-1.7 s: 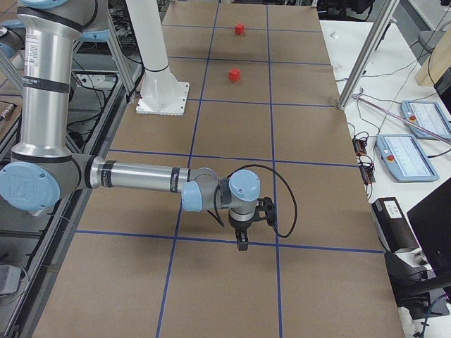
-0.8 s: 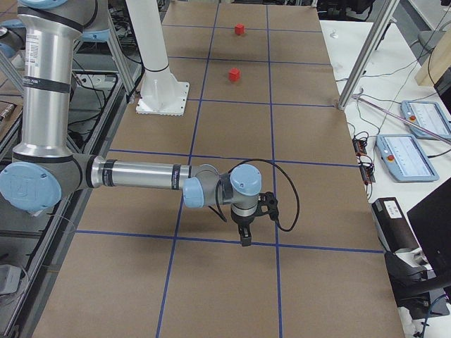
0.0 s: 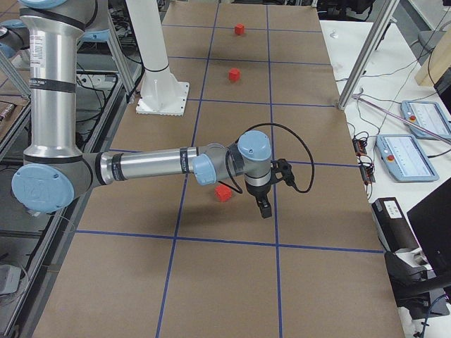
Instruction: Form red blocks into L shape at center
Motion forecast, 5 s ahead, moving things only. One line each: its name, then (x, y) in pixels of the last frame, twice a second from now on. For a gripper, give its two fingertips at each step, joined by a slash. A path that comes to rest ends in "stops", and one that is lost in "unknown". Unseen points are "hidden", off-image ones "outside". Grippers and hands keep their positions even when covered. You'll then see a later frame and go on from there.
red block: (223, 193) (223, 193) (223, 193) (223, 193) (223, 193) (223, 193) (223, 193) (224, 189) (234, 155) (243, 121) (241, 100)
robot's right gripper: (257, 193)/(265, 215) (258, 182)/(270, 202) (239, 175)/(252, 194) (231, 174)/(242, 191) (223, 178)/(233, 195) (219, 183)/(229, 199) (217, 184)/(227, 199) (218, 189)/(224, 199) (228, 170)/(234, 179) (244, 122)/(247, 131) (239, 93)/(240, 100)

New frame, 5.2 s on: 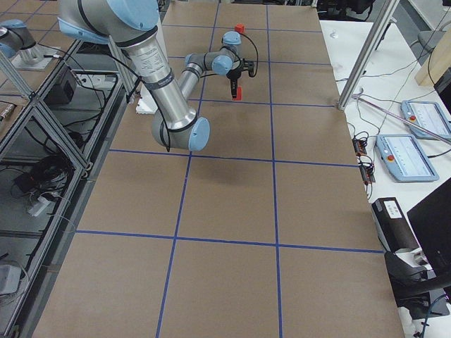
robot's left gripper: outside outside outside outside outside outside (269, 1)/(263, 6) (266, 29)/(260, 34) (254, 55)/(248, 59) (244, 67)/(238, 74) (239, 72)/(232, 79)
robot's right gripper: (235, 91)/(235, 98) (229, 94)/(228, 100) (229, 95)/(229, 101) (229, 96)/(229, 101) (229, 92)/(228, 101) (235, 84)/(234, 94) (257, 85)/(258, 98) (270, 113)/(276, 127) (268, 151)/(277, 167) (258, 176)/(268, 194) (258, 177)/(268, 195)

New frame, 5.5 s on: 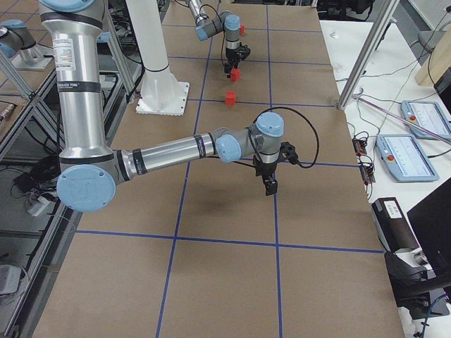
red block: (234, 75) (233, 75) (236, 77) (239, 80) (243, 86) (246, 91) (248, 96) (247, 97) (246, 98) stops
robot's left gripper: (236, 75)/(230, 82) (235, 78)/(230, 82) (235, 77)/(231, 81) (238, 82)/(237, 86) (245, 89)/(245, 95) (248, 95)/(248, 100) (246, 98)/(246, 103) (245, 98)/(244, 104) stops

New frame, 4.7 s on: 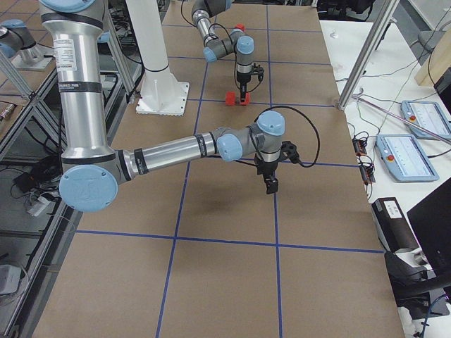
robot's left gripper: (243, 100)/(243, 105) (241, 100)/(241, 105) (238, 98)/(237, 104) (236, 99)/(236, 105) (236, 99)/(236, 105) (236, 100)/(236, 105) (236, 100)/(236, 105) (236, 98)/(236, 106) (237, 95)/(237, 104) (243, 82)/(242, 90) (249, 56)/(245, 62)

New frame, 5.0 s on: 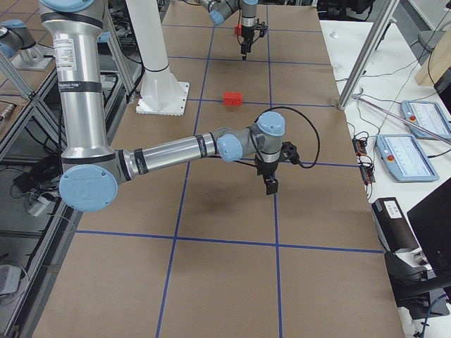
red block: (240, 30) (240, 30) (240, 30) (240, 30) (240, 30) (240, 30) (240, 30) (240, 30) (246, 33) (256, 37) (266, 42)
robot's left gripper: (249, 58)/(245, 64) (249, 37)/(243, 42) (244, 32)/(238, 36) (241, 29)/(235, 34) (241, 28)/(235, 33) (242, 29)/(236, 34) (241, 29)/(236, 35) (241, 32)/(238, 35) (247, 34)/(243, 37) (261, 38)/(256, 40) (268, 43)/(263, 46)

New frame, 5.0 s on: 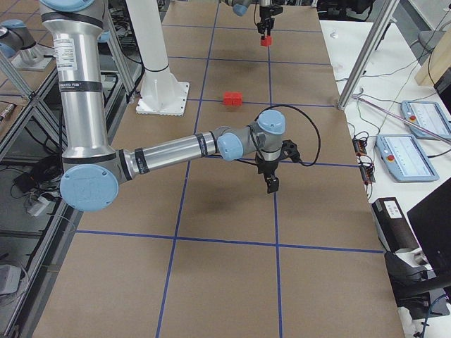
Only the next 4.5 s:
red block: (266, 41) (266, 52) (271, 51) (270, 51) (263, 54) (257, 58) (251, 69) (246, 75) (242, 82) (239, 87)
robot's left gripper: (268, 43)/(263, 45) (269, 53)/(263, 55) (272, 53)/(265, 55) (277, 47)/(270, 51) (274, 46)/(266, 50) (261, 59)/(253, 61) (255, 71)/(246, 71) (253, 81)/(244, 81) (246, 86)/(237, 86) (244, 89)/(235, 88)

